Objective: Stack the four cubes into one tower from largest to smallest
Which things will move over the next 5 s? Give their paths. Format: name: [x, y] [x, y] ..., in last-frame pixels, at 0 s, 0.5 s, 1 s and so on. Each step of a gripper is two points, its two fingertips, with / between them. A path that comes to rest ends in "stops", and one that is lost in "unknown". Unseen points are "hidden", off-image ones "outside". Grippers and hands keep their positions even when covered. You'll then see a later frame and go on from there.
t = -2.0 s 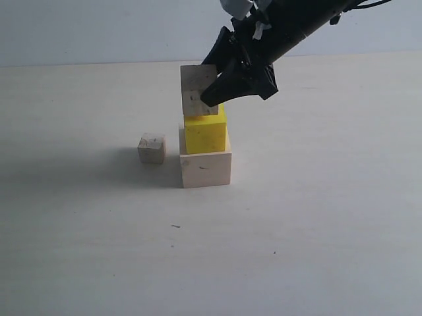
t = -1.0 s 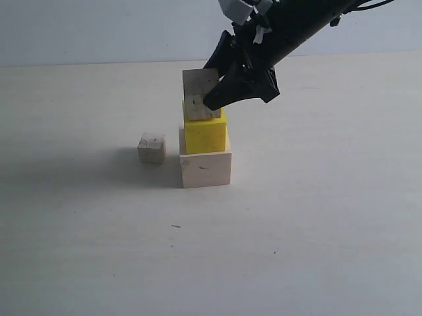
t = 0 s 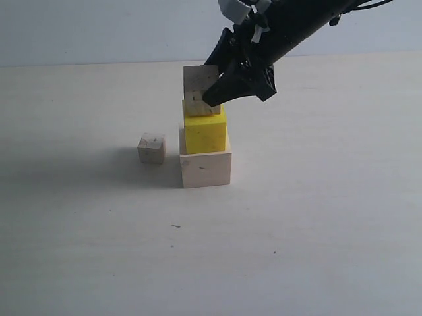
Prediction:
robot's right gripper: [206, 103]/[203, 78] [206, 106]/[203, 82] [205, 106]/[202, 78] [200, 101]/[199, 75] [200, 100]/[198, 77] [198, 99]/[196, 75] [194, 95]/[191, 70] [198, 98]/[194, 73] stops

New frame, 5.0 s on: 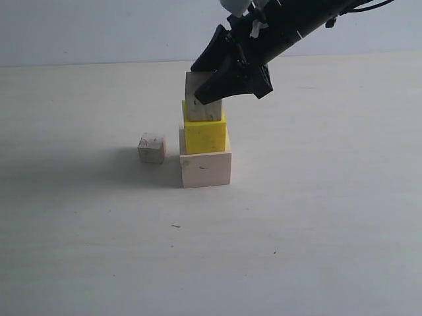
robot's right gripper: [198, 100]/[194, 76] [197, 100]/[193, 76] [194, 100]/[191, 71] [204, 74]/[202, 45] outside outside outside [361, 72]/[361, 72] [363, 69]/[363, 69] [359, 70]/[360, 70] [358, 76]/[358, 76]

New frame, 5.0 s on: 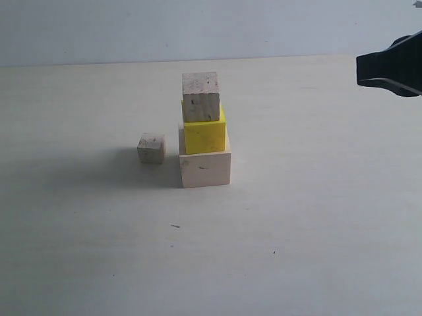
robot's left gripper: outside [77, 98]/[77, 98] [134, 81]/[128, 117] [137, 76]/[131, 122] [137, 92]/[124, 137] [151, 105]/[138, 144] [154, 123]/[139, 160] [158, 127]/[144, 163] [156, 127]/[144, 163] [156, 127]/[144, 163] [152, 135]/[145, 156]
robot's right gripper: [358, 76]/[358, 76] [350, 84]/[350, 84] [349, 87]/[349, 87] stops

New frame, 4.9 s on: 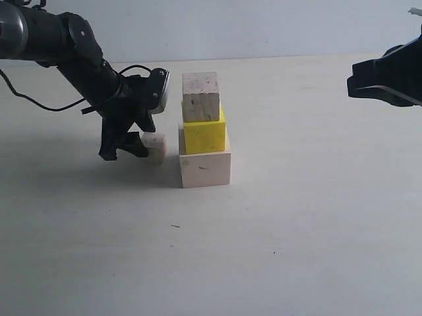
small wooden cube: [153, 147] [137, 152] [103, 135] [74, 140] [56, 161] [49, 170] [49, 170] [51, 168] [53, 165] [55, 162] [57, 160]
robot's left gripper: [154, 131]/[146, 156] [130, 143]/[123, 163] [77, 133]/[84, 148] [52, 142]/[74, 146] [33, 178]/[62, 176] [32, 182]/[62, 179] [32, 182]/[62, 180] [34, 180]/[62, 179] [32, 170]/[72, 168] [36, 152]/[77, 147] [28, 145]/[72, 144]

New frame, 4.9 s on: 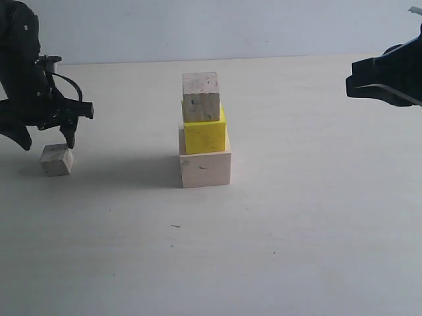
small wooden cube: [57, 160] [57, 160] [57, 160] [53, 161] [53, 161] [52, 162] [51, 162] [51, 162] [51, 161] [89, 73] [110, 36]
robot's left gripper: [32, 146]/[75, 145] [32, 160]/[75, 158] [39, 159]/[81, 156] [41, 157]/[73, 156] [40, 168]/[80, 166] [35, 162]/[76, 157] [32, 165]/[73, 158] [36, 171]/[76, 163] [44, 161]/[71, 158] [93, 67]/[109, 70] [122, 37]/[128, 41]

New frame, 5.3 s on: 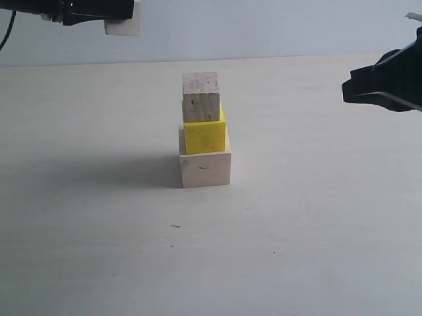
small wooden cube: [123, 14] [169, 29] [185, 28] [193, 43] [197, 55] [202, 61] [202, 64] stops
robot's left gripper: [130, 3]/[135, 10] [185, 21]/[187, 40] [196, 15]/[199, 36] [201, 24]/[205, 44] [203, 40]/[207, 58] [209, 45]/[213, 63] [209, 50]/[213, 67] [209, 50]/[213, 67] [209, 51]/[213, 68] stops

